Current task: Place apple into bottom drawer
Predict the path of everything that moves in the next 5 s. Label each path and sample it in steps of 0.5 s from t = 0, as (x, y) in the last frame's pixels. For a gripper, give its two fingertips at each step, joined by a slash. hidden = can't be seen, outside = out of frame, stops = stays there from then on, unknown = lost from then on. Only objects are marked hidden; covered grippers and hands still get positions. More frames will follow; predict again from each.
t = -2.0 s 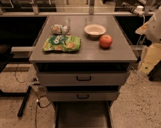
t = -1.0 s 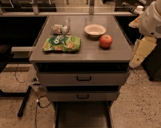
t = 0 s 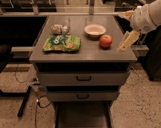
robot gripper: (118, 15)/(119, 51) (113, 17)/(113, 49) (108, 22)/(107, 48) (106, 25)/(105, 49) (105, 28)/(104, 50) (105, 30)/(104, 50) (105, 32)/(104, 50) (103, 36)/(103, 47) (103, 37)/(103, 47) (103, 36)/(103, 47) (103, 36)/(103, 49)

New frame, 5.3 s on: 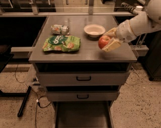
red apple: (105, 43) (115, 54) (122, 68) (119, 79) (118, 83) (111, 93) (105, 101) (102, 104) (101, 105) (99, 106) (97, 107)
robot gripper: (102, 36)/(103, 50) (111, 45)/(112, 62) (118, 59)/(119, 77) (116, 71)/(116, 87) (114, 75)/(115, 91) (108, 85)/(107, 100) (103, 95)/(102, 108) (100, 98)/(99, 110) (100, 99)/(98, 111) (98, 100)/(96, 112) (96, 102)/(94, 112)

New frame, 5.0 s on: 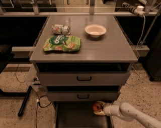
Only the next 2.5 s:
red apple: (97, 107) (94, 112) (92, 114) stops
robot gripper: (96, 102)/(94, 112) (93, 106)/(91, 116) (91, 109)/(90, 119) stops

